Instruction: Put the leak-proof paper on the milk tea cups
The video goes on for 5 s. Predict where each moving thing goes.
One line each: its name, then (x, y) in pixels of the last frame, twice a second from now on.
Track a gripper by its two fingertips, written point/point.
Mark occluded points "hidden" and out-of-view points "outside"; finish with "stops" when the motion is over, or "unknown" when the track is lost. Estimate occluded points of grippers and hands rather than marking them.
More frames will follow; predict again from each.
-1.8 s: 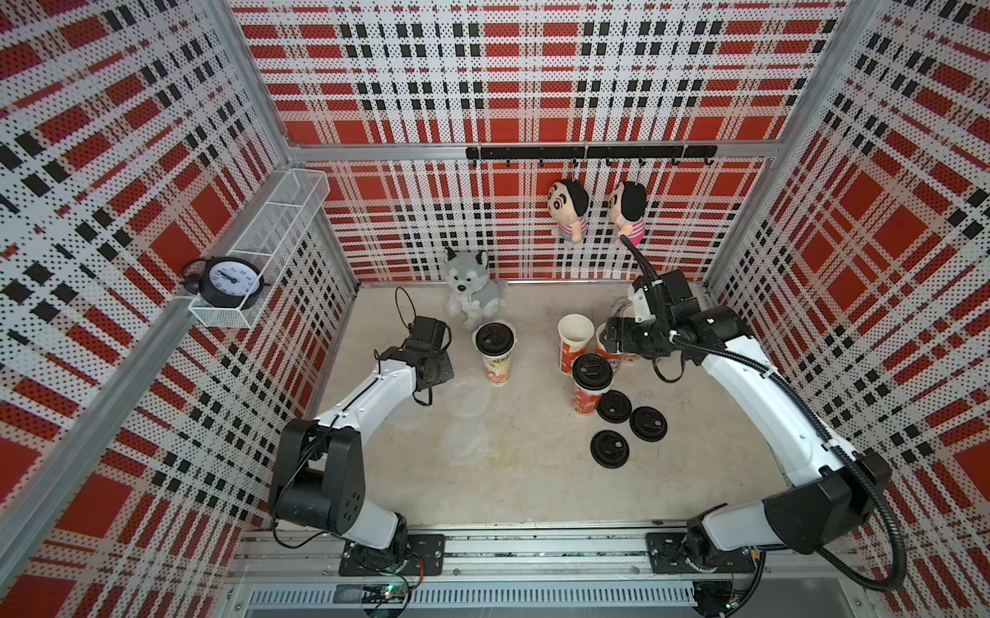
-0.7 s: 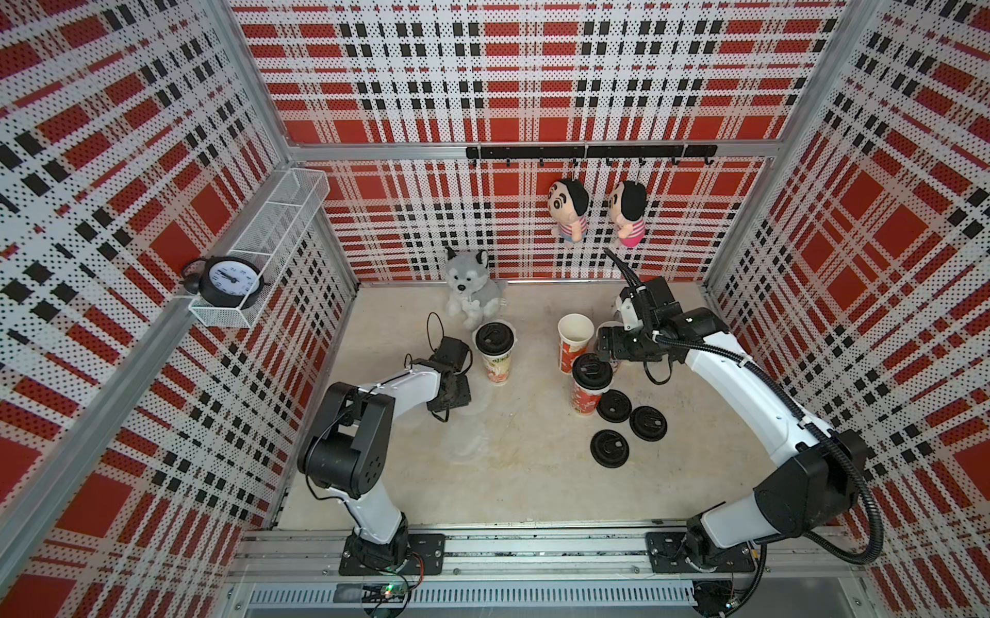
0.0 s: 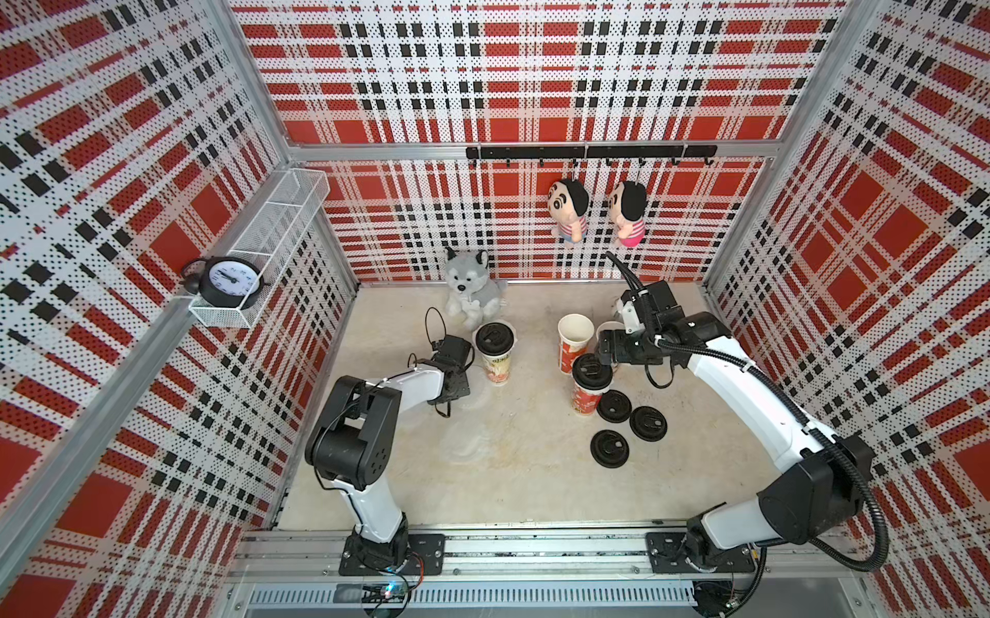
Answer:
round translucent leak-proof paper: (467, 394) (464, 394) (464, 393) (464, 392) (461, 389) (454, 384) (439, 374) (433, 352) stops
robot's left gripper: (449, 393)/(449, 392) (431, 392)/(431, 392) (432, 380)/(443, 377) (434, 392)/(452, 387) (438, 388)/(450, 385) (437, 388)/(440, 387) (430, 387)/(431, 387) (417, 352)/(417, 351) stops
robot's right gripper: (596, 351)/(629, 352) (597, 350)/(630, 351) (598, 349)/(631, 350) (598, 349)/(632, 351) (600, 347)/(634, 348) (601, 350)/(635, 351) (597, 334)/(632, 335) (563, 327)/(599, 322) (560, 331)/(596, 324) (559, 328)/(594, 322) (556, 324)/(592, 317)

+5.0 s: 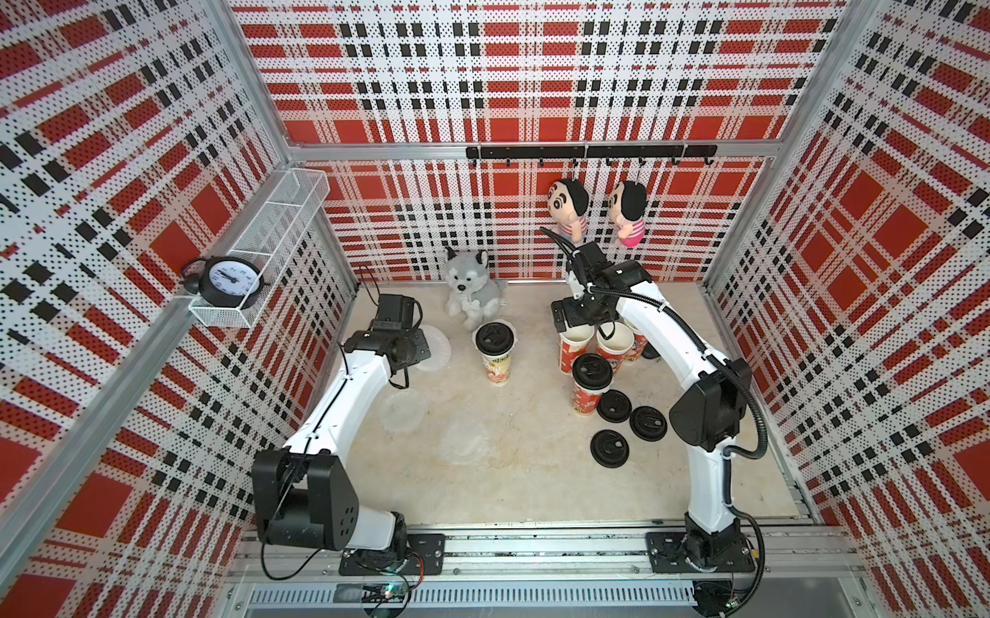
round translucent leak-proof paper: (428, 348) (428, 348) (429, 349) (430, 350) (430, 351) (432, 351) (435, 349) (488, 338) (520, 358) (538, 372) (538, 372)
red and white paper cup: (574, 343) (574, 343) (564, 348) (555, 353) (546, 362) (537, 385) stops
robot's left gripper: (410, 352)/(410, 351) (410, 352)/(410, 351) (410, 354)/(411, 353) (410, 354)/(411, 353) (411, 355)/(411, 355) (412, 354)/(412, 353) (417, 352)/(418, 352) (466, 338)/(467, 338) (514, 367)/(514, 367) stops
robot's right gripper: (556, 324)/(592, 317) (555, 332)/(591, 325) (557, 337)/(588, 330) (543, 345)/(572, 337) (531, 358)/(559, 346) (522, 382)/(550, 367) (516, 391)/(551, 374) (527, 354)/(567, 340) (582, 344)/(626, 340) stops

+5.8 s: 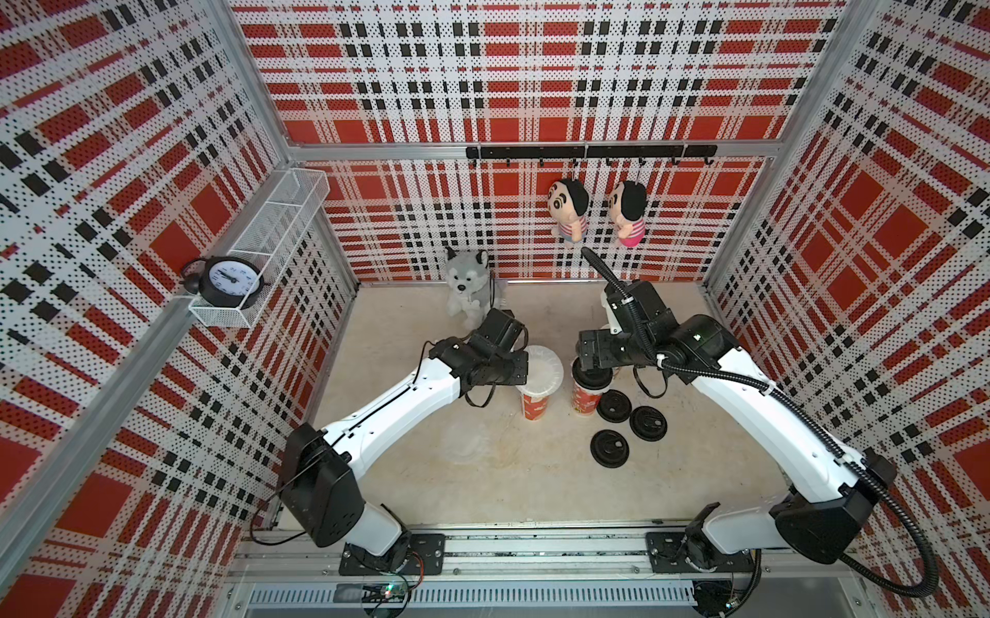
black plastic cup lid: (648, 423) (648, 423) (648, 423) (648, 423) (648, 423) (648, 423) (647, 423) (641, 418) (600, 375) (561, 347) (535, 369)
robot's left gripper: (519, 370)/(519, 370) (515, 371)/(519, 371) (511, 371)/(524, 371) (505, 354)/(524, 354) (490, 348)/(511, 347) (491, 349)/(511, 348) (492, 350)/(511, 349) (492, 350)/(512, 349) (479, 350)/(499, 348) (456, 348)/(475, 344) (452, 349)/(472, 346)
robot's right gripper: (578, 348)/(621, 344) (577, 348)/(620, 343) (578, 348)/(620, 344) (641, 376)/(683, 387) (643, 410)/(679, 424) (630, 415)/(664, 425) (633, 420)/(663, 429) (634, 420)/(661, 428) (635, 362)/(665, 367) (546, 357)/(575, 346) (527, 377)/(552, 362)

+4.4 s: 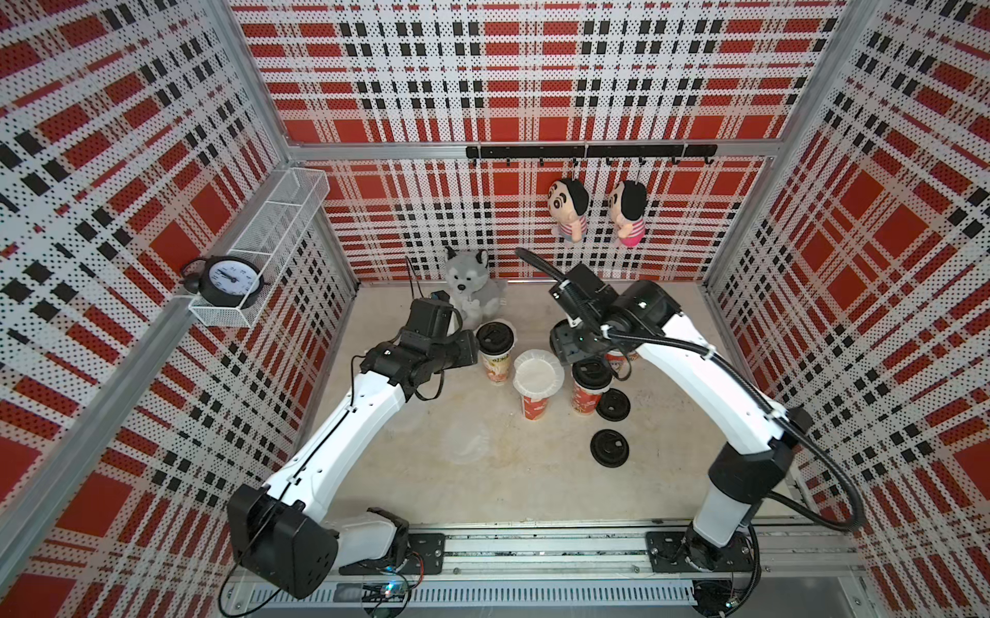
black plastic cup lid: (568, 341) (535, 368) stops
robot's left gripper: (458, 347)/(478, 344) (452, 349)/(472, 346) (452, 349)/(472, 346) (452, 349)/(471, 346) (452, 350)/(471, 347) (451, 350)/(470, 347) (451, 350)/(470, 347) (475, 356)/(495, 355) (516, 362)/(536, 366) stops
robot's right gripper: (561, 348)/(590, 339) (527, 376)/(552, 361) (527, 383)/(551, 369) (525, 383)/(550, 368) (526, 383)/(552, 368) (524, 383)/(554, 366) (522, 381)/(554, 364) (537, 363)/(572, 351) (602, 363)/(639, 362) stops

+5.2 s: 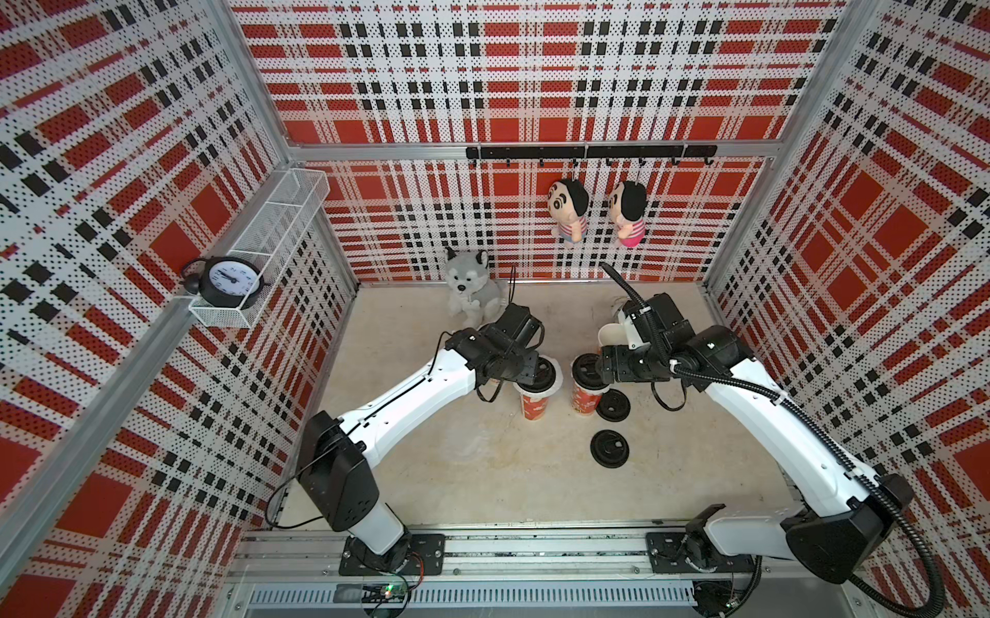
robot's right gripper: (598, 367)/(633, 366) (578, 365)/(601, 363) (553, 371)/(573, 370) (552, 375)/(569, 374) (551, 375)/(567, 375) (549, 377)/(565, 378) (549, 376)/(564, 377) (539, 369)/(555, 369) stops

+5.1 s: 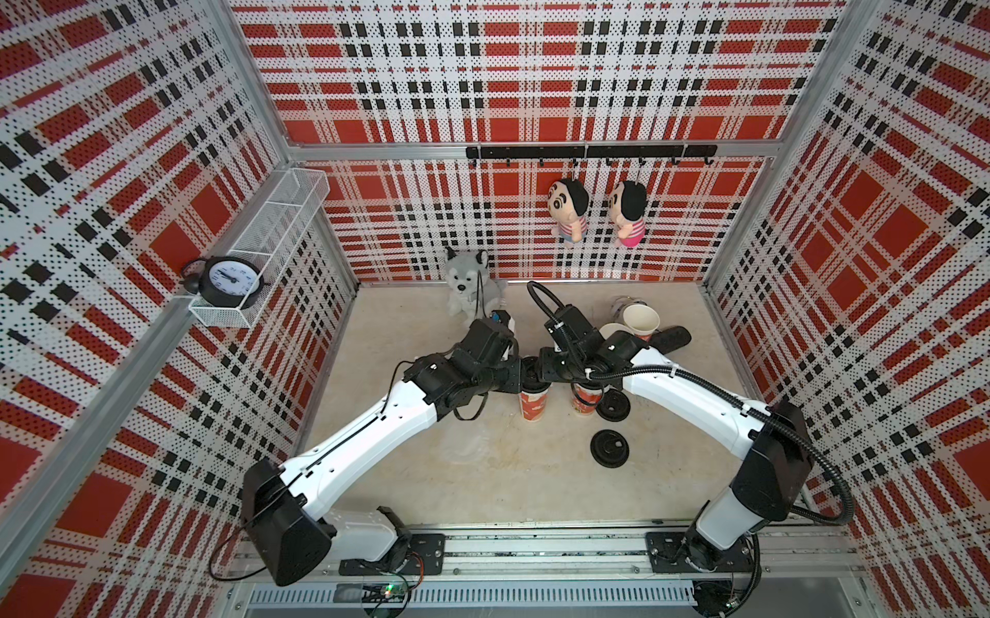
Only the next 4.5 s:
robot's left gripper: (512, 369)/(524, 369) (506, 378)/(515, 378) (509, 374)/(518, 374) (510, 377)/(518, 376) (512, 381)/(519, 380) (514, 378)/(523, 376) (499, 365)/(514, 364) (494, 351)/(509, 349) (484, 351)/(500, 350) (473, 353)/(494, 351)
robot's right gripper: (537, 369)/(552, 370) (539, 370)/(554, 372) (539, 372)/(554, 373) (539, 373)/(554, 374) (538, 374)/(553, 376) (541, 374)/(557, 376) (537, 374)/(552, 376) (534, 370)/(553, 371) (533, 347)/(572, 347) (602, 329)/(644, 338)

